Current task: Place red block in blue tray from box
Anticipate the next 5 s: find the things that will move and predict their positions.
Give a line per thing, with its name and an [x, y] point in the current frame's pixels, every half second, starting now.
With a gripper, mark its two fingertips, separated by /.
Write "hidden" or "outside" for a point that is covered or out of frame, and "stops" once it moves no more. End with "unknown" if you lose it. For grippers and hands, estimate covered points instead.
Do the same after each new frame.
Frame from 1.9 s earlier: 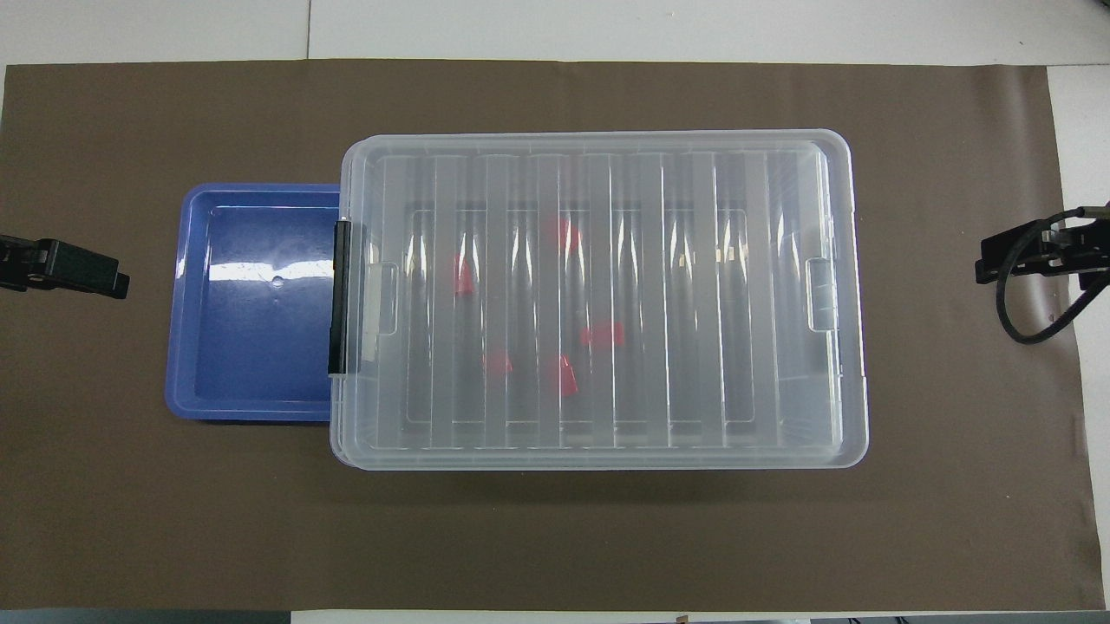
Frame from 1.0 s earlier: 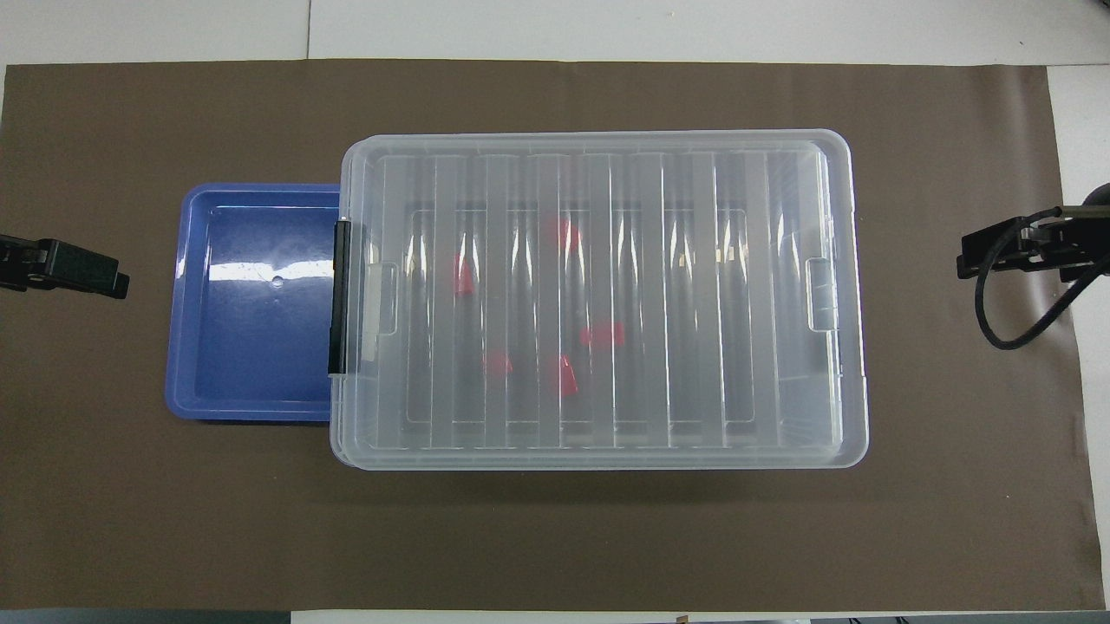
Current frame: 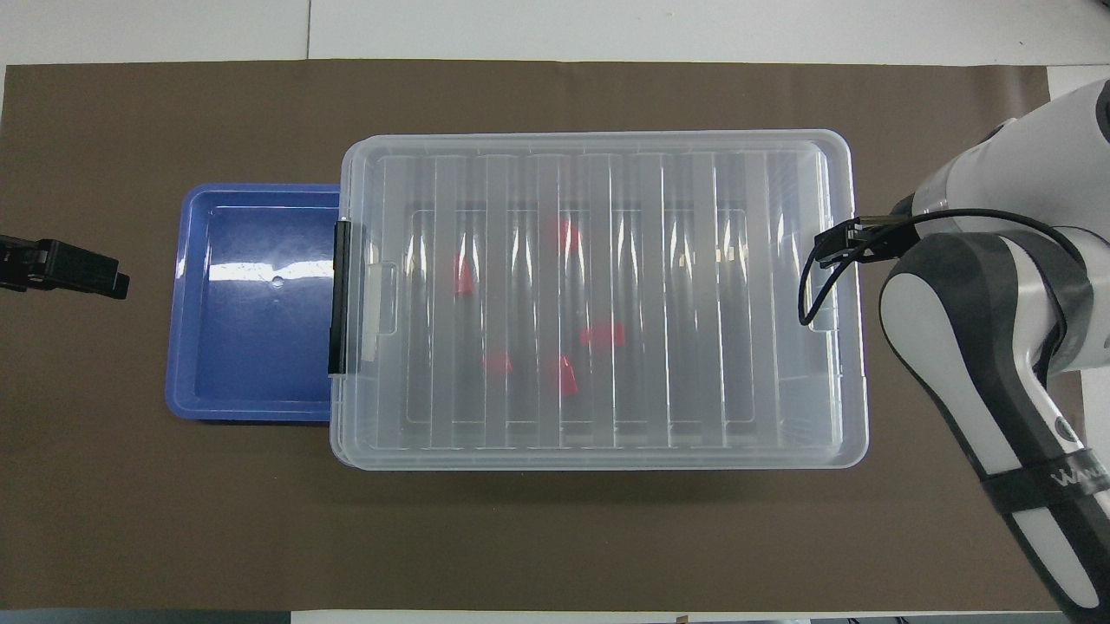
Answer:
clear plastic lid: [600, 300] [601, 300] [636, 300] [679, 301] [708, 302] [733, 302] [756, 302] [772, 303] [782, 303] stops
robot's left gripper: [110, 283]/[15, 278] [110, 283]/[15, 278] [110, 283]/[15, 278] [110, 283]/[15, 278] [110, 283]/[15, 278] [111, 283]/[16, 277] [136, 286]/[42, 277] [297, 282]/[208, 274] [432, 280]/[354, 283] [482, 275]/[416, 279] [485, 275]/[424, 279]
robot's right gripper: [902, 259]/[828, 257] [909, 266]/[835, 265] [944, 263]/[871, 266] [985, 262]/[913, 269] [1017, 265]/[945, 273] [1033, 265]/[961, 273] [1070, 266]/[997, 275] [1083, 268]/[1009, 277] [1093, 270]/[1019, 279] [1096, 268]/[1021, 278] [1099, 247]/[1018, 259]

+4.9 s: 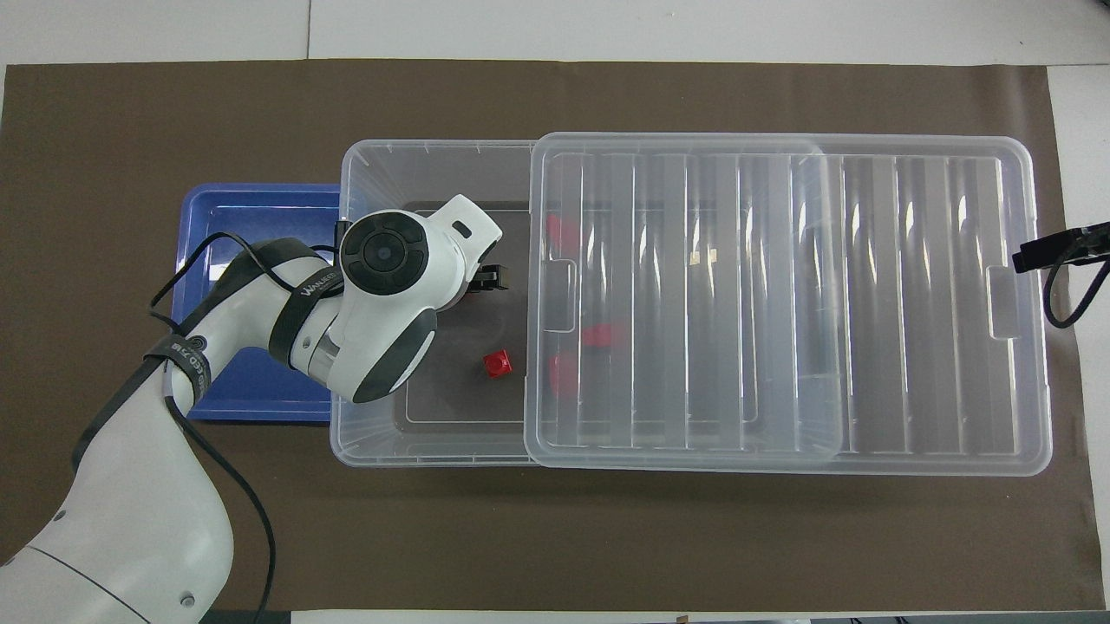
red block: hidden hidden [463, 279] [460, 278] [429, 275] [339, 260] [264, 260] [252, 267] [259, 275] stops
robot's left gripper: [483, 276]/[421, 279] [488, 271]/[430, 275] [474, 266]/[444, 269] [467, 268]/[446, 272] [435, 262]/[411, 266] [362, 246]/[334, 252] [264, 249]/[237, 251] [259, 261]/[235, 261] [272, 271]/[251, 270] [282, 266]/[232, 264] [246, 258]/[174, 253]
robot's right gripper: [1105, 249]/[1023, 261] [1048, 247]/[961, 256] [1023, 265]/[930, 268] [1024, 265]/[932, 267] [1050, 264]/[957, 263] [1100, 267]/[1007, 261] outside/[1030, 266] outside/[1095, 281] [1094, 286]/[1093, 286] [1067, 286]/[1067, 286] [1022, 283]/[1021, 283]

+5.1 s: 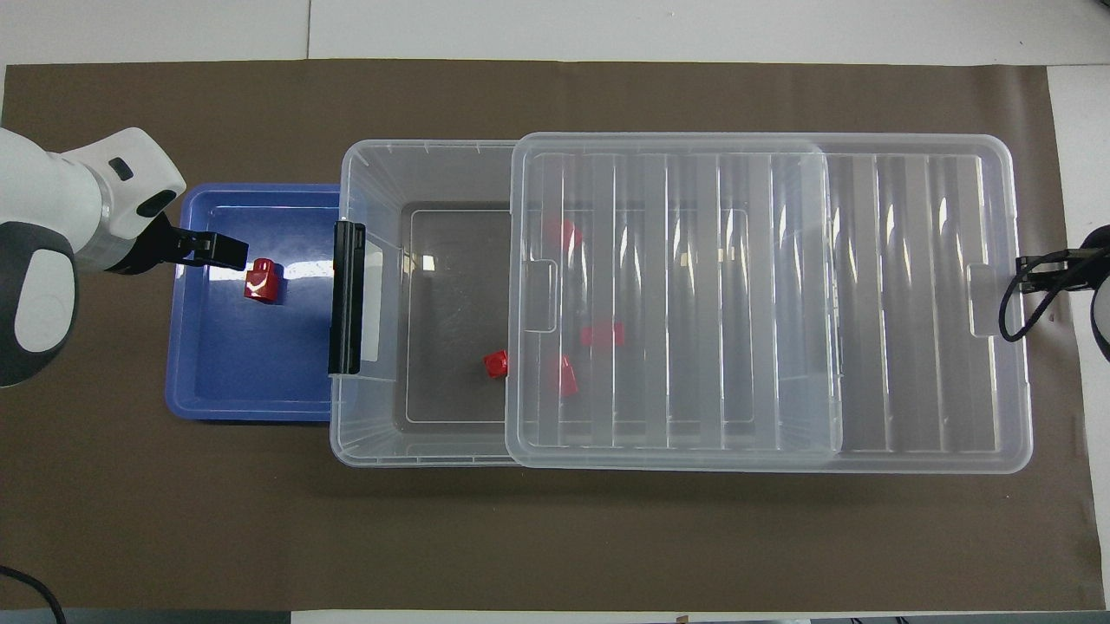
clear plastic lid: [767, 302] [708, 300] [668, 300] [632, 300] [616, 300] [603, 300] stops
robot's left gripper: [232, 255]/[156, 249] [181, 257]/[92, 251] [152, 261]/[55, 253] [152, 262]/[54, 253] [147, 269]/[48, 261] [122, 279]/[21, 273] [91, 291]/outside [106, 291]/[5, 284] [108, 291]/[11, 285] stops
robot's right gripper: [1017, 282]/[1017, 282] [960, 276]/[959, 276] [921, 274]/[920, 274] [883, 275]/[882, 275] [874, 275]/[873, 275] [862, 276]/[862, 276] [862, 276]/[861, 276] [868, 274]/[867, 274] [966, 274]/[924, 267] [1068, 283]/[974, 267] [1089, 275]/[995, 263]

